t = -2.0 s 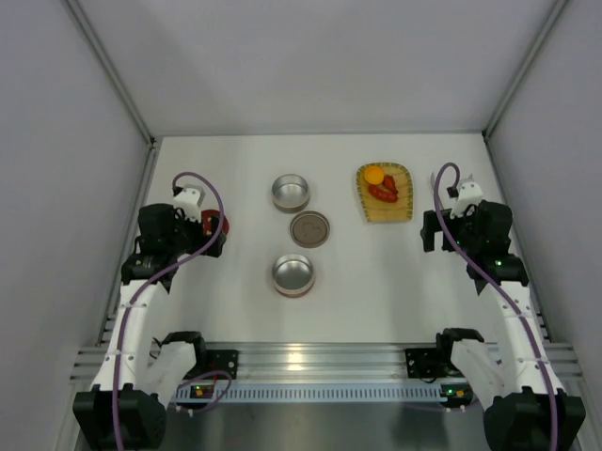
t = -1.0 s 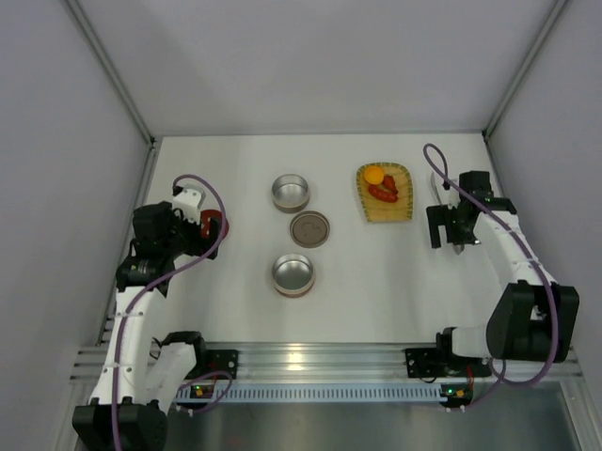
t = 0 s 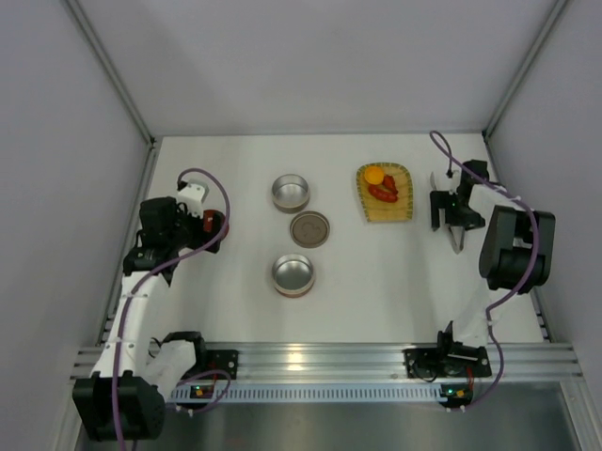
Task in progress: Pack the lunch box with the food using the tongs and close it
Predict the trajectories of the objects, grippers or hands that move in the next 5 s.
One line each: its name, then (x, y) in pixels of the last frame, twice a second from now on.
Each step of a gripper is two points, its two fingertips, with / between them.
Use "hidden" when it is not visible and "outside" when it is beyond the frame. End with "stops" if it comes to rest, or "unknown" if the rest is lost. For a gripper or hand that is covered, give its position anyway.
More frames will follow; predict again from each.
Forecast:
metal tongs: (454, 208) (452, 206) (454, 208) (465, 210) (462, 220) (457, 218) (458, 217) (460, 218) (463, 208) (456, 197) (429, 192)
robot's right gripper: (435, 229)/(466, 229) (435, 214)/(463, 216) (439, 210)/(460, 211) (460, 216)/(474, 217) (454, 223)/(466, 223) (445, 222)/(465, 223) (446, 226)/(472, 226) (447, 228)/(473, 227) (454, 230)/(466, 229) (461, 207)/(471, 204) (435, 196)/(444, 190)

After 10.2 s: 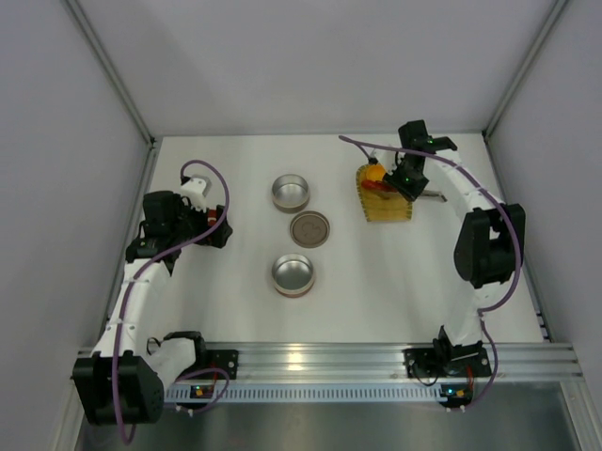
metal tongs: (409, 192) (408, 189) (386, 203) (357, 229) (344, 253) (336, 259) (332, 260) (332, 256) (355, 226) (407, 196) (409, 192)
red sausage: (378, 186) (379, 186) (353, 199) (316, 229) (299, 258) (295, 267) (294, 272) stops
robot's right gripper: (408, 199)/(412, 193) (408, 197)/(412, 191) (398, 201)/(403, 195) (359, 238)/(362, 231) (345, 260)/(346, 253) (338, 265)/(340, 258) (336, 267)/(338, 260) (332, 269)/(335, 257) (358, 226)/(363, 218) (402, 202)/(413, 197) (408, 199)/(420, 194)

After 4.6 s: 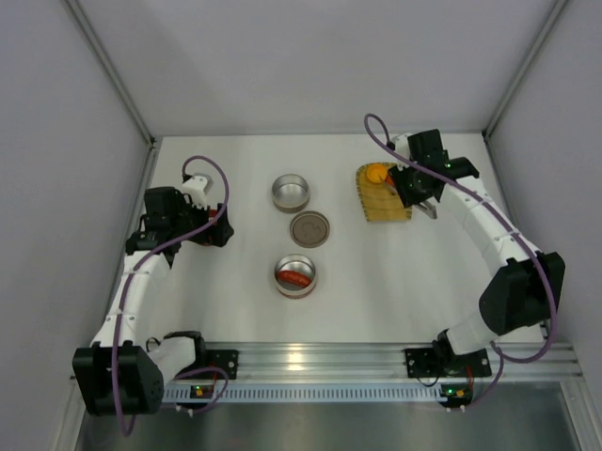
metal tongs: (408, 195) (409, 192) (405, 192) (405, 194) (414, 192) (383, 209) (359, 226) (349, 240) (344, 252) (340, 257) (340, 257)
small red-orange meat piece: (391, 180) (391, 180) (390, 182) (388, 181) (392, 177) (346, 200) (311, 222) (300, 240) (295, 256) (293, 264) (300, 263)
robot's right gripper: (405, 200)/(416, 195) (407, 200)/(419, 194) (404, 204)/(417, 198) (405, 203)/(413, 199) (411, 198)/(418, 195) (396, 205)/(402, 200) (358, 237)/(362, 230) (350, 245)/(353, 238) (346, 259)/(348, 252) (341, 265)/(344, 258) (340, 265)/(344, 254)

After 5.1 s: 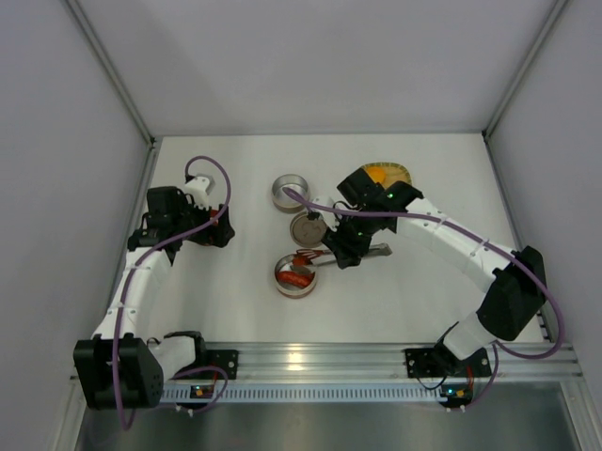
metal tongs: (340, 257) (340, 236) (393, 191) (415, 186) (413, 185) (412, 186) (413, 185) (417, 183) (384, 183) (348, 182) (331, 188)
round orange food piece: (374, 175) hidden (374, 175) (374, 175) (374, 175) (374, 175) (375, 174) (376, 174) (342, 178) (307, 183) (294, 191)
robot's right gripper: (340, 266)/(344, 254) (342, 244)/(347, 233) (391, 197)/(400, 191) (411, 192)/(420, 191) (407, 189)/(416, 189) (407, 191)/(415, 191) (410, 189)/(415, 190) (414, 188)/(416, 188) (405, 168)/(406, 168) (342, 181)/(343, 180) (331, 193)/(332, 192)

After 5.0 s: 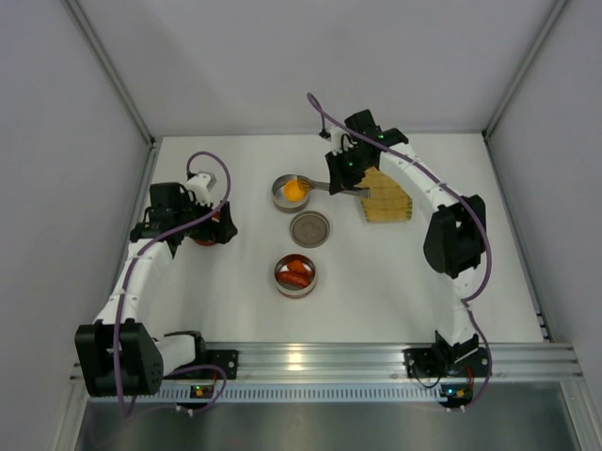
metal tongs: (331, 188) (326, 187) (321, 188) (320, 188) (324, 178) (384, 162) (453, 177) (474, 195) (473, 206) (471, 216) (470, 219)
robot's right gripper: (331, 193)/(332, 192) (326, 192)/(327, 191) (318, 196)/(325, 191) (318, 195)/(325, 191) (323, 186)/(330, 181) (377, 168)/(385, 166) (454, 182)/(464, 182) (470, 200)/(479, 200) (465, 219)/(476, 219) (460, 228)/(482, 225) (460, 222)/(487, 217)

